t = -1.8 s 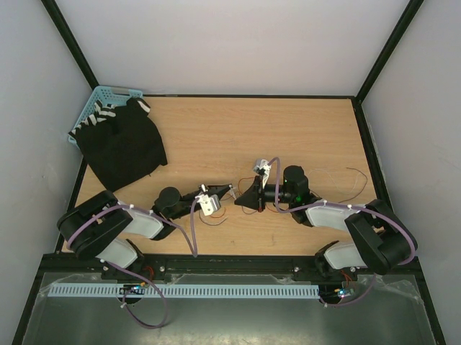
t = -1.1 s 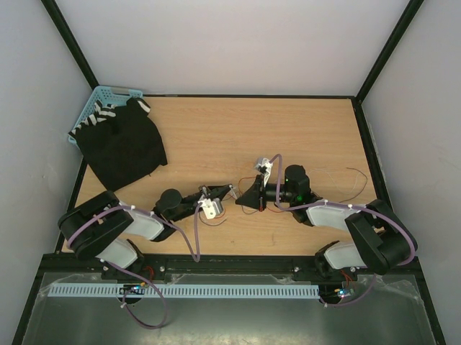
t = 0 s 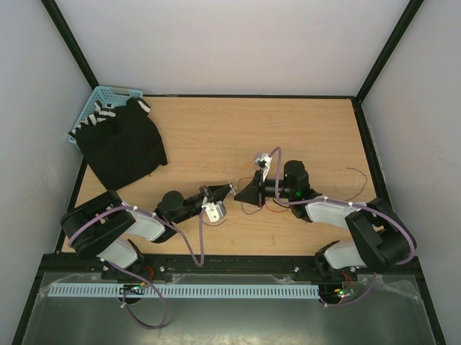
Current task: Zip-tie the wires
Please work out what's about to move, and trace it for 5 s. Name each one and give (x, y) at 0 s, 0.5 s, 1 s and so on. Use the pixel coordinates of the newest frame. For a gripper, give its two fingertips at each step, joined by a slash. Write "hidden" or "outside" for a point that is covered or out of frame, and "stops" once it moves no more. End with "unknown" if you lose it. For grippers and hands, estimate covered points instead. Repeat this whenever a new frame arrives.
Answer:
robot's right gripper: (234, 197)/(234, 197) (234, 197)/(234, 197) (234, 198)/(234, 198) (234, 195)/(234, 195) (233, 194)/(233, 194) (232, 193)/(232, 193) (232, 192)/(232, 192) (232, 194)/(232, 194) (232, 195)/(233, 193) (232, 190)/(235, 184) (228, 188)/(231, 182)

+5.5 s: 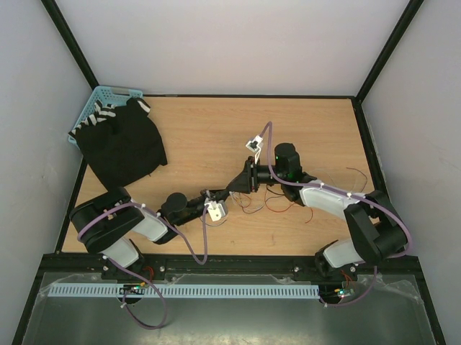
robot's left gripper: (232, 188)/(233, 189) (232, 188)/(232, 188) (232, 188)/(232, 188) (232, 188)/(232, 188) (232, 188)/(232, 189) (232, 188)/(232, 189) (232, 189)/(232, 189) (232, 189)/(232, 189) (231, 189)/(231, 189) (227, 184)/(229, 189) (216, 177)/(225, 188)
robot's right gripper: (226, 188)/(228, 186) (225, 181)/(225, 181) (222, 168)/(222, 168) (228, 185)/(231, 181) (228, 187)/(230, 184) (228, 190)/(229, 189) (227, 191)/(228, 189) (228, 190)/(228, 190) (226, 183)/(226, 183) (227, 181)/(227, 181) (229, 175)/(229, 175)

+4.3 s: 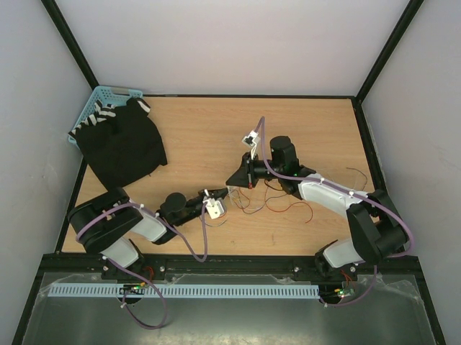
white zip tie: (233, 192) (234, 190) (236, 187) (237, 186) (238, 185) (238, 185) (239, 185) (240, 184) stops
robot's left gripper: (230, 188)/(230, 189) (220, 178)/(227, 191) (223, 176)/(230, 185) (234, 179)/(237, 183) (235, 176)/(237, 179) (236, 177)/(238, 180) (236, 177)/(239, 180) stops
robot's right gripper: (227, 182)/(227, 182) (228, 179)/(228, 179) (233, 174)/(233, 174) (235, 174)/(235, 174) (235, 175)/(235, 175) (237, 175)/(237, 175) (237, 173)/(237, 173) (238, 172)/(238, 172) (239, 171)/(239, 171) (240, 169)/(240, 169) (241, 168)/(241, 168)

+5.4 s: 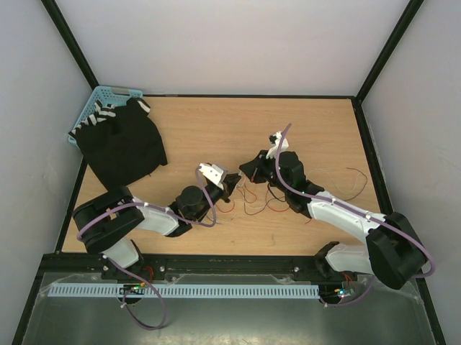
robot's right gripper: (242, 165)/(242, 165) (246, 148)/(246, 148) (239, 165)/(247, 165) (236, 178)/(241, 177) (237, 177)/(237, 177) (240, 158)/(240, 158) (238, 154)/(243, 153) (233, 173)/(238, 173) (235, 176)/(235, 176) (236, 170)/(236, 170) (240, 159)/(240, 159)

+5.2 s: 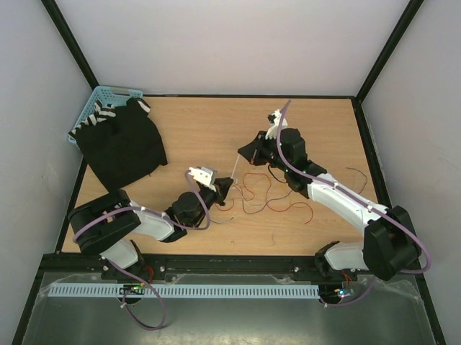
white zip tie: (235, 170) (234, 162) (236, 148) (233, 132) (223, 117) (227, 121) (228, 123) (229, 124) (229, 125) (217, 124) (205, 121)
bundle of thin coloured wires: (262, 198) (261, 196) (263, 192) (255, 186) (236, 181) (236, 184) (236, 185) (236, 186) (236, 186) (233, 184) (228, 181)
robot's left gripper: (232, 179)/(232, 179) (228, 179)/(229, 179) (229, 172)/(230, 172) (222, 162)/(223, 162) (210, 143)/(211, 143) (210, 146)/(211, 147) (210, 148)/(210, 149) (211, 150)/(212, 150) (211, 151)/(212, 152) (198, 149)/(199, 149) (191, 148)/(192, 148)
robot's right gripper: (240, 149)/(240, 149) (242, 137)/(242, 137) (249, 132)/(251, 131) (258, 141)/(278, 129) (255, 171)/(273, 156) (245, 176)/(254, 163) (235, 162)/(245, 149) (221, 172)/(228, 155) (221, 161)/(221, 161) (228, 159)/(228, 159) (234, 161)/(234, 161)

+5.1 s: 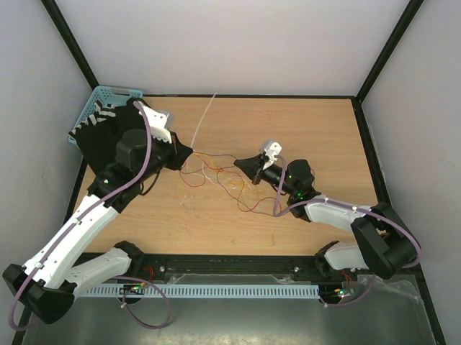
white zip tie: (202, 120) (202, 120) (208, 122) (209, 131) (211, 132) (207, 130) (206, 131) (203, 131) stops
bundle of thin coloured wires: (228, 180) (227, 182) (228, 187) stops
robot's left gripper: (190, 148)/(191, 148) (189, 148)/(190, 148) (195, 150)/(196, 150) (196, 156)/(197, 156) (199, 159)/(200, 159) (196, 157)/(197, 157) stops
robot's right gripper: (235, 161)/(235, 161) (234, 165)/(238, 159) (228, 144)/(240, 132) (213, 142)/(224, 139) (208, 144)/(216, 141) (207, 168)/(214, 161) (197, 180)/(198, 180) (200, 197)/(200, 197) (203, 220)/(203, 218) (214, 208)/(221, 188) (217, 184)/(225, 168)

